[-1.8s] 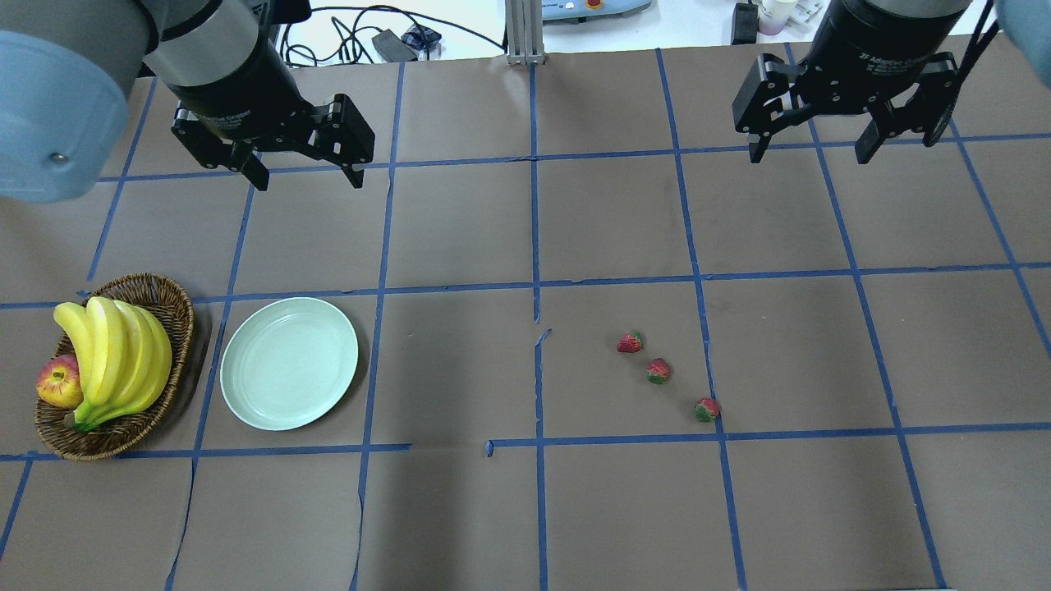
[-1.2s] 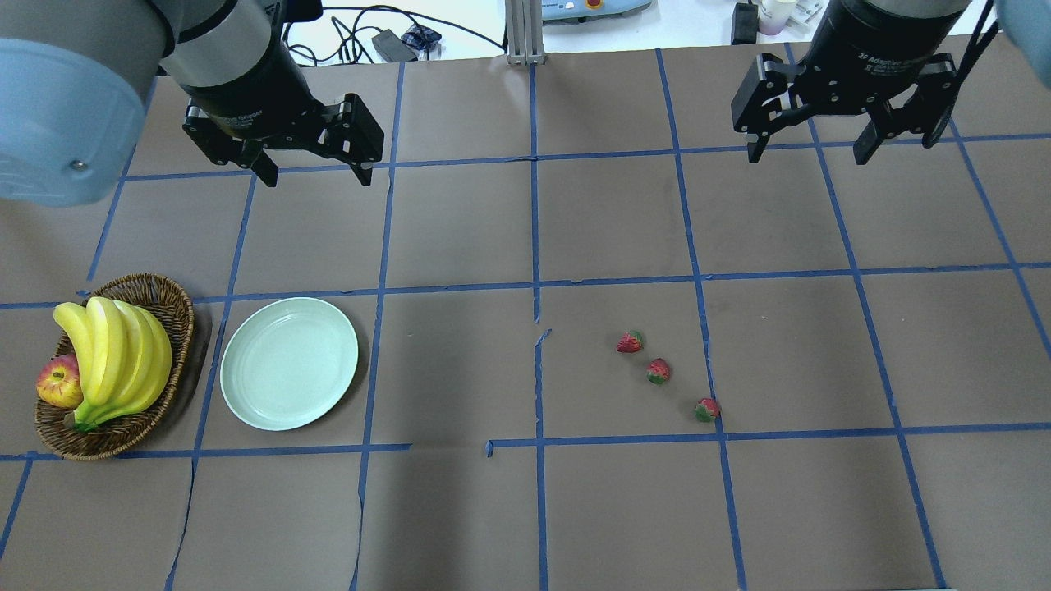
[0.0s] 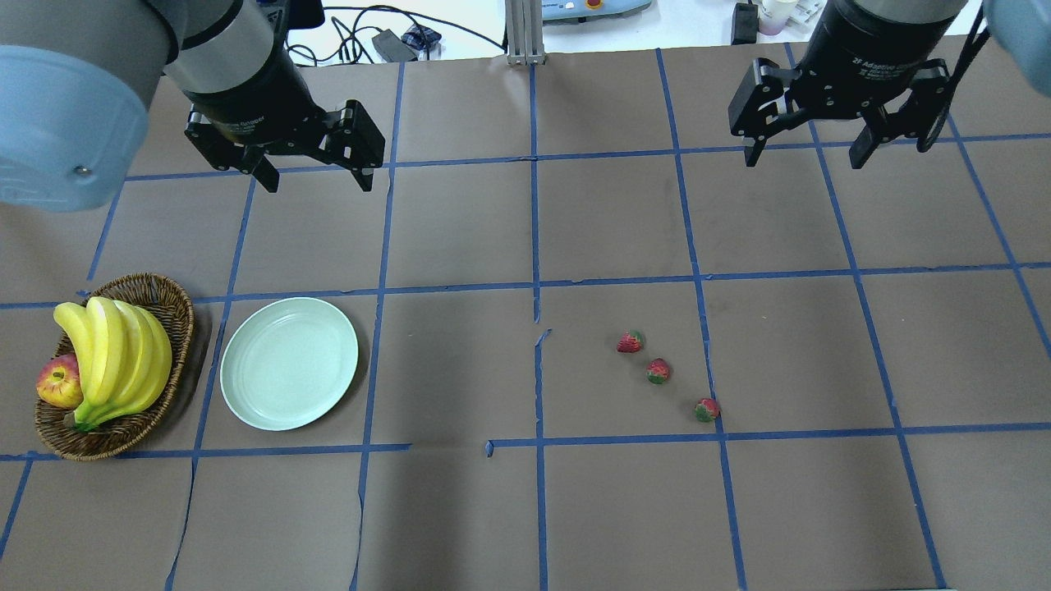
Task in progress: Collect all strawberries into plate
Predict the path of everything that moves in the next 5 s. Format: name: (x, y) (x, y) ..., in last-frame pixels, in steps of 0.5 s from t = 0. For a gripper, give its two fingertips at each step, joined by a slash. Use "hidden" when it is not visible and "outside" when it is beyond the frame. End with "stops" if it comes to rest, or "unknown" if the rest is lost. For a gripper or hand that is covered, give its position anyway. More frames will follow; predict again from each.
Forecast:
red strawberry: (706, 409) (706, 409) (706, 409) (706, 409) (706, 409) (704, 397) (666, 328) (566, 333) (516, 339) stops
robot's left gripper: (280, 186)/(366, 183) (282, 193)/(368, 191) (285, 200)/(370, 198) stops
robot's right gripper: (752, 159)/(850, 162) (732, 220)/(817, 221) (708, 323)/(780, 325) (678, 393)/(742, 393) (676, 402)/(738, 401) (695, 396)/(715, 396) (662, 316)/(683, 317) (546, 319)/(565, 323) (506, 330)/(525, 335) (518, 303)/(576, 317) (594, 311)/(655, 319)

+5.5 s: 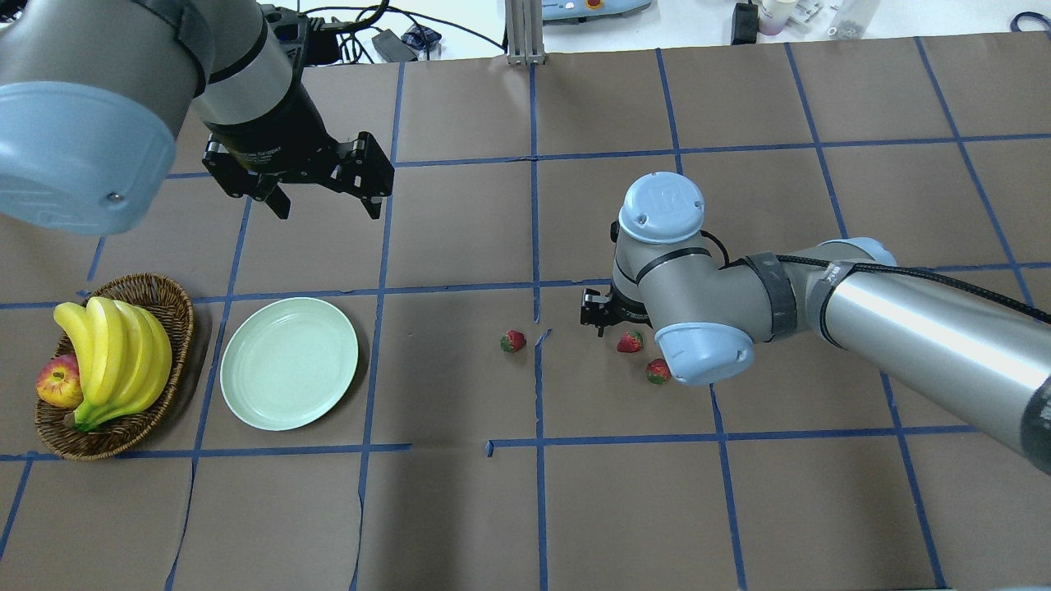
red strawberry: (631, 341) (620, 338) (578, 317) (516, 337) (480, 374) stops
red strawberry: (657, 371) (657, 371) (657, 371) (657, 371) (657, 371) hidden hidden (657, 371) (655, 371) (642, 345) (537, 305)
robot's right gripper: (604, 327)/(661, 335) (618, 337)/(645, 340) (597, 306)/(619, 310) (507, 326)/(528, 333) (471, 374)/(492, 380) (469, 359)/(513, 370) (566, 335)/(628, 345) (622, 364)/(684, 368) (640, 375)/(670, 376) (634, 355)/(657, 356) (521, 306)/(543, 313)

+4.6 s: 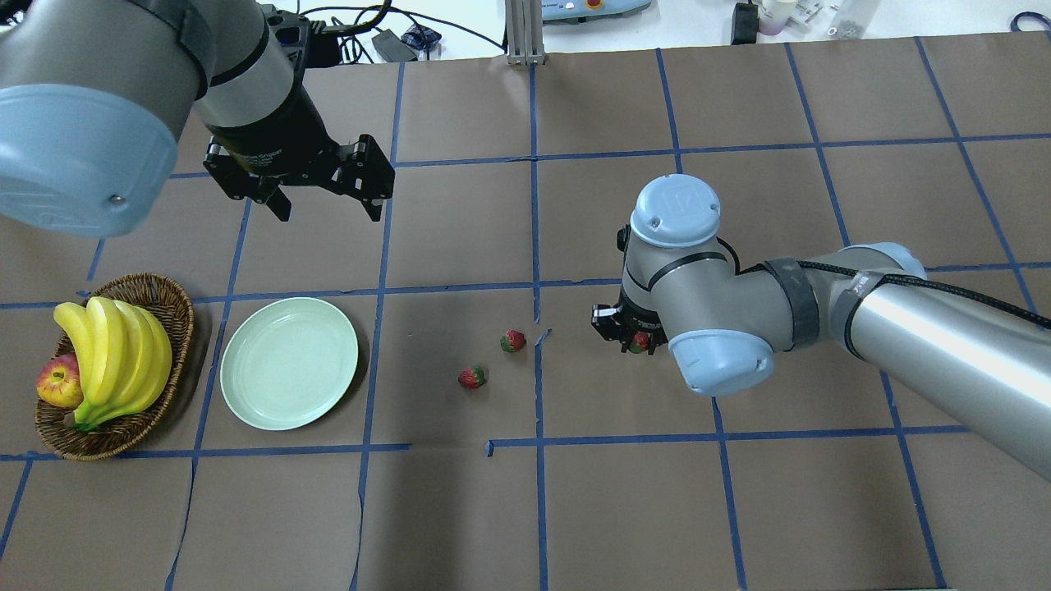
red strawberry: (640, 341) (527, 308) (446, 333) (432, 332) (419, 330) (406, 328) stops
robot's left gripper: (291, 215)/(375, 213) (291, 215)/(374, 213) (291, 215)/(374, 214) (289, 214)/(373, 213) (289, 215)/(373, 213) (291, 217)/(374, 215) (291, 217)/(374, 216) (306, 241)/(383, 241) (359, 304)/(422, 301) (379, 327)/(434, 324) (394, 331)/(428, 329)
robot's right gripper: (628, 346)/(650, 349) (504, 307)/(526, 314) (441, 336)/(462, 342) (446, 315)/(495, 324) (600, 268)/(674, 269) (684, 218)/(772, 217) (703, 168)/(794, 167) stops

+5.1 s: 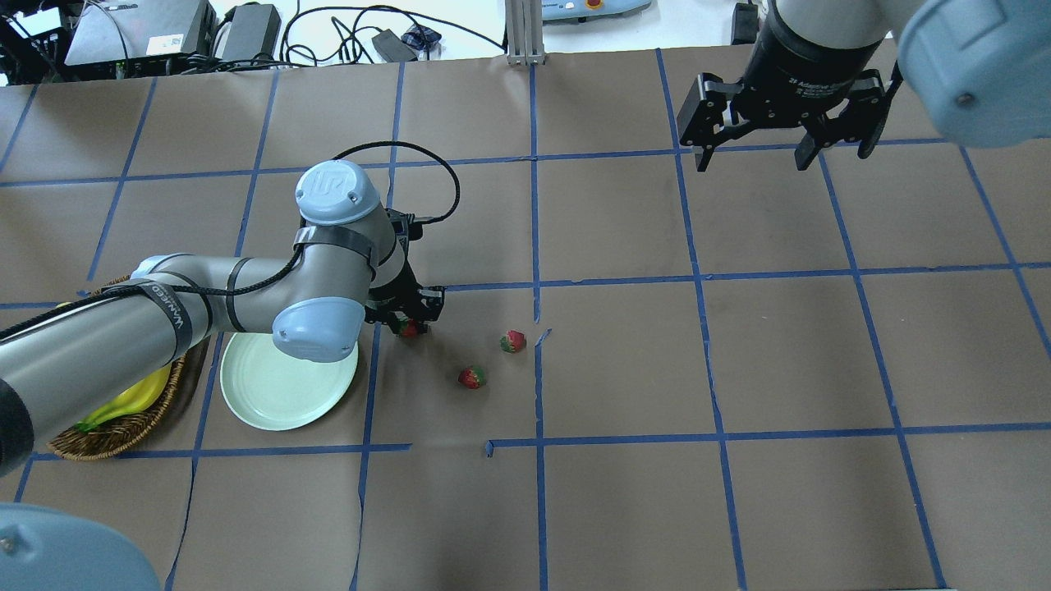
red strawberry: (473, 378) (473, 378) (473, 378) (473, 378) (473, 378) (472, 377) (456, 342) (358, 332) (285, 372) (281, 404) (285, 412)
red strawberry: (409, 328) (356, 314) (310, 372) (304, 405) (310, 398) stops
robot's left gripper: (395, 327)/(423, 326) (342, 309)/(366, 311) (300, 357)/(332, 360) (352, 341)/(413, 337) (434, 370)/(489, 362) (455, 378)/(486, 374) (450, 347)/(472, 345) (327, 322)/(352, 322) (270, 359)/(309, 362) (338, 315)/(400, 306) (461, 334)/(516, 316)

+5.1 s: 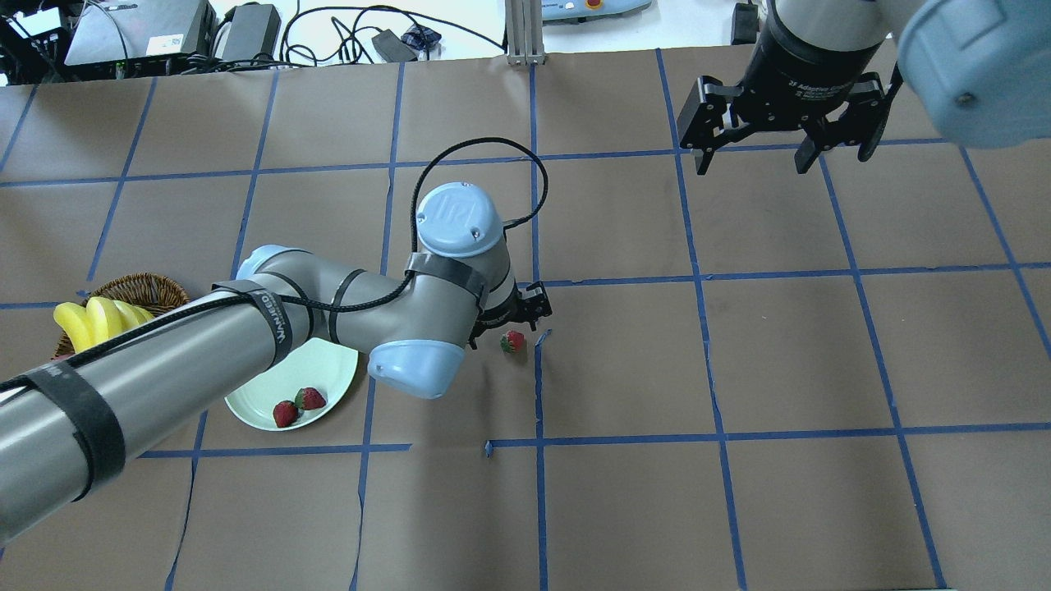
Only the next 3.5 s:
red strawberry: (512, 341) (506, 337) (461, 313) (327, 326) (291, 354) (315, 341) stops
robot's left gripper: (475, 342)/(528, 324) (502, 349)/(527, 341) (452, 317)/(474, 313) (322, 328)/(346, 328) (266, 352)/(302, 353) (254, 250)/(328, 249) (265, 207)/(348, 207) (261, 195)/(346, 193)

